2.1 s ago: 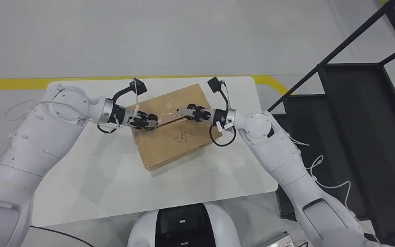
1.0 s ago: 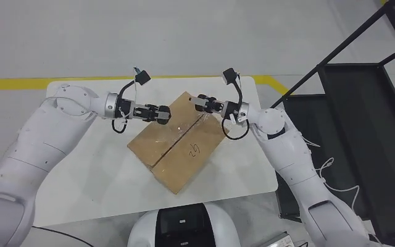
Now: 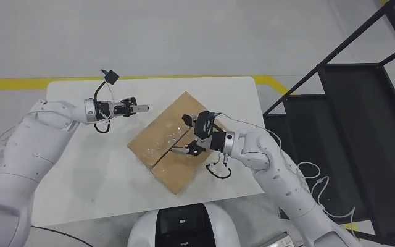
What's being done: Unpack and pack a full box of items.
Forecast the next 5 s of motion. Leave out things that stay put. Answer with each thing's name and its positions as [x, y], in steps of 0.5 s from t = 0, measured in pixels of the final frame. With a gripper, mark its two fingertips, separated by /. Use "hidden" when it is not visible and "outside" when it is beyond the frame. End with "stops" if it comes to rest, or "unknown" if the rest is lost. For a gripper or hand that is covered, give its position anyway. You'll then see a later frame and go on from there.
brown cardboard box: [178, 141] [178, 141] [178, 141] [179, 139] [179, 137] [181, 130] [181, 128] [180, 129] [180, 130] [185, 127] [185, 125]
clear tape strip: [177, 133] [176, 132] [175, 131] [174, 128] [173, 125] [173, 117] [175, 115] [174, 116] [174, 116] [178, 111] [180, 108]
robot's left gripper: [140, 105]/[147, 108] [132, 109]/[140, 111] [129, 110]/[137, 112] [128, 111]/[136, 113] [125, 113]/[132, 115] [136, 133]/[136, 132] [142, 143]/[147, 142] [148, 142]/[148, 142] [133, 141]/[134, 138] [149, 139]/[148, 133] [141, 123]/[141, 123]
robot's right gripper: [171, 153]/[184, 116] [162, 166]/[175, 126] [156, 168]/[169, 129] [155, 153]/[161, 136] [165, 127]/[166, 126] [163, 118]/[163, 118] [167, 113]/[167, 113] [166, 116]/[167, 116] [166, 116]/[166, 115] [172, 108]/[173, 108] [173, 109]/[174, 108]

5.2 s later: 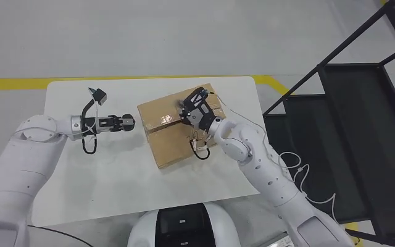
brown cardboard box: [185, 125] [178, 125] [180, 126] [175, 144] [173, 149] [172, 154] stops
clear tape strip: [181, 107] [193, 88] [188, 91] [169, 112] [166, 123] [163, 133] [162, 136] [161, 139] [163, 145] [167, 149] [168, 150]
robot's right gripper: [174, 105]/[174, 105] [182, 96]/[182, 96] [176, 102]/[176, 102] [161, 122]/[161, 122] [157, 131]/[157, 130] [155, 140]/[155, 140] [156, 138]/[156, 137] [154, 141]/[154, 141] [145, 146]/[158, 130] [141, 140]/[158, 116] [147, 116]/[157, 95]

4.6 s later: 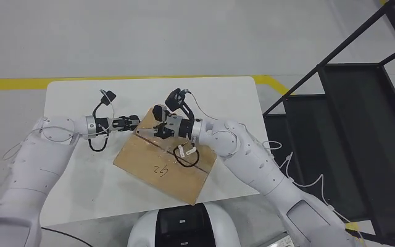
robot's left gripper: [141, 122]/[141, 122] [139, 121]/[139, 121] [137, 118]/[138, 117] [112, 121]/[121, 115] [111, 136]/[122, 128] [109, 137]/[119, 128] [110, 137]/[121, 128] [113, 135]/[124, 126] [107, 131]/[117, 120] [106, 131]/[116, 120] [104, 130]/[114, 119]
robot's right gripper: [138, 134]/[155, 111] [156, 126]/[161, 104] [174, 185]/[167, 155] [187, 191]/[181, 161] [171, 181]/[167, 152] [153, 171]/[153, 142] [142, 153]/[142, 123] [154, 169]/[152, 140] [144, 167]/[147, 143] [139, 149]/[145, 129] [132, 152]/[141, 133]

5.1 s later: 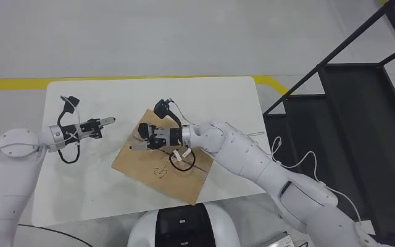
robot's left gripper: [104, 130]/[114, 119] [104, 129]/[113, 117] [112, 116]/[115, 107] [140, 123]/[138, 117] [129, 117]/[127, 110] [131, 127]/[129, 120] [126, 124]/[129, 117] [121, 119]/[121, 112] [128, 125]/[126, 118] [132, 131]/[133, 124] [131, 133]/[132, 124]
robot's right gripper: [132, 149]/[140, 129] [128, 155]/[138, 135] [140, 131]/[146, 114] [181, 140]/[184, 129] [210, 134]/[209, 125] [218, 135]/[217, 127] [199, 148]/[197, 141] [172, 164]/[177, 163] [169, 163]/[177, 162] stops

